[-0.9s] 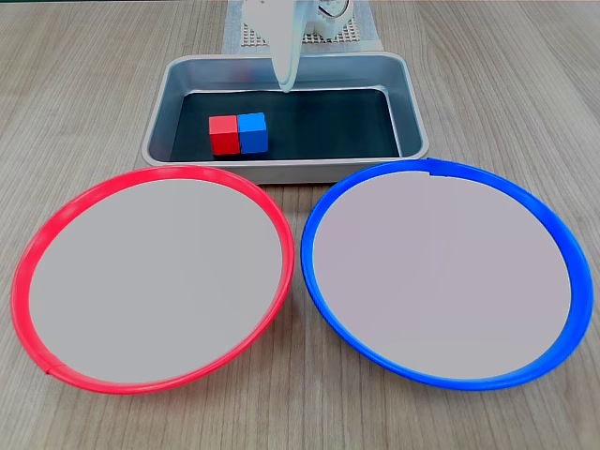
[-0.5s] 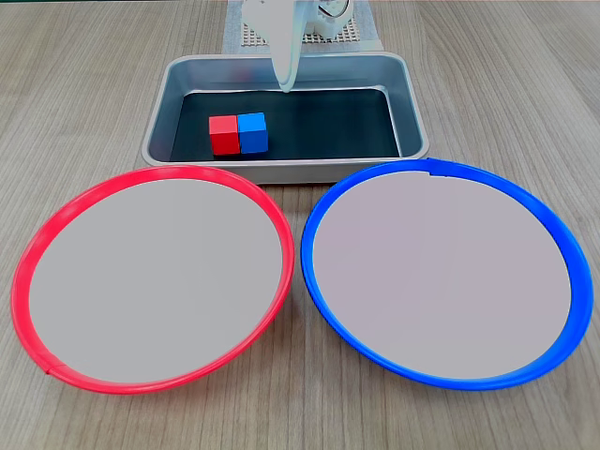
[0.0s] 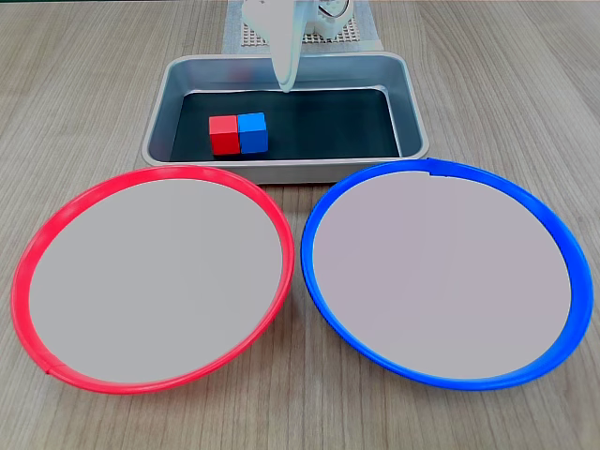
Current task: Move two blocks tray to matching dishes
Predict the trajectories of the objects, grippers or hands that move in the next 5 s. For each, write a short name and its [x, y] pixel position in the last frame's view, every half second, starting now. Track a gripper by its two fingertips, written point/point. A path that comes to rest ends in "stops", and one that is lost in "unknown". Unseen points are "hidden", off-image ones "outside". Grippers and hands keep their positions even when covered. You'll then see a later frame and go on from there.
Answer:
blue block: [252, 133] [252, 133] [252, 133] [257, 128] [345, 209] [417, 284] [419, 294] stops
red block: [224, 135] [224, 135] [224, 135] [224, 135] [224, 135] [224, 135] [224, 135] [219, 142] [195, 176] [171, 211] [170, 287]
white robot gripper: [285, 90]/[287, 92] [290, 55]/[292, 58] [255, 95]/[258, 112] [255, 118]/[257, 141] [331, 167]/[376, 188] [379, 190]/[435, 206] [236, 76]/[242, 88] [212, 116]/[226, 147] [191, 159]/[194, 185] [170, 202]/[161, 223] [158, 227]/[145, 256]

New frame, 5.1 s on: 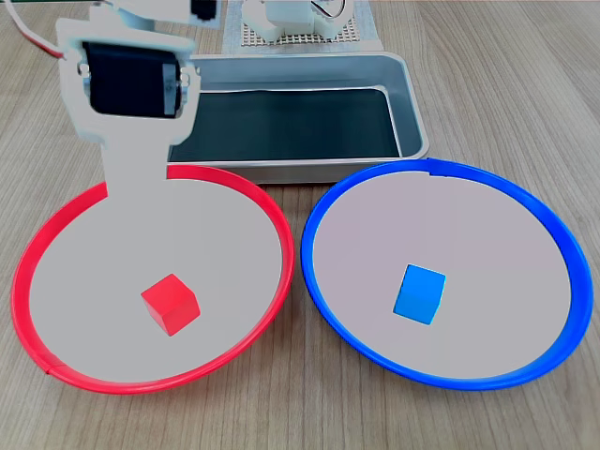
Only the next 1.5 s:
white robot gripper: [156, 231]/[142, 262] [299, 41]/[301, 44] [299, 65]/[300, 68] [298, 89]/[299, 92]

